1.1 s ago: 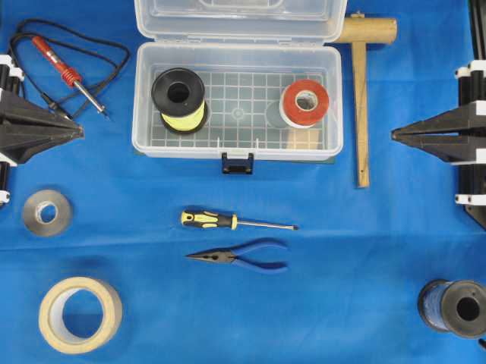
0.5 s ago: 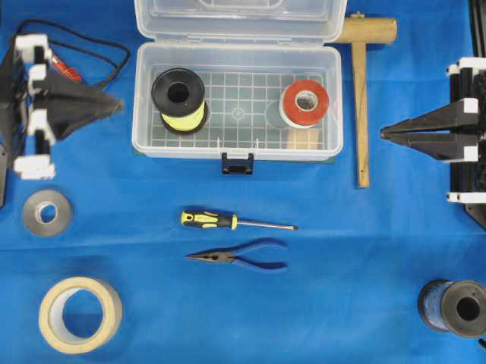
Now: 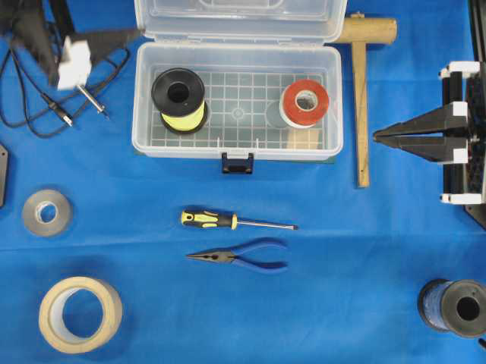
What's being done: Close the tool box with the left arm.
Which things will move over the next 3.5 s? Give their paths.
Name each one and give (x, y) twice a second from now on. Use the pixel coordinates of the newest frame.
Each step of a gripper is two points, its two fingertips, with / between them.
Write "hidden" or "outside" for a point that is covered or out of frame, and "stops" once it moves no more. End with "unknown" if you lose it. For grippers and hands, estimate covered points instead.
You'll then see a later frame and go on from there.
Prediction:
clear plastic toolbox lid: (241, 17) (241, 17) (241, 17) (241, 17) (242, 18) (241, 40) (240, 67) (239, 88)
robot's left gripper: outside/(143, 26) outside outside outside outside (192, 34)/(193, 97) (175, 118)/(161, 177) (126, 113)/(114, 178)
robot's right gripper: (406, 128)/(405, 118) (398, 130)/(398, 120) (396, 129)/(396, 119) (394, 129)/(394, 119) (390, 124)/(390, 114) stops

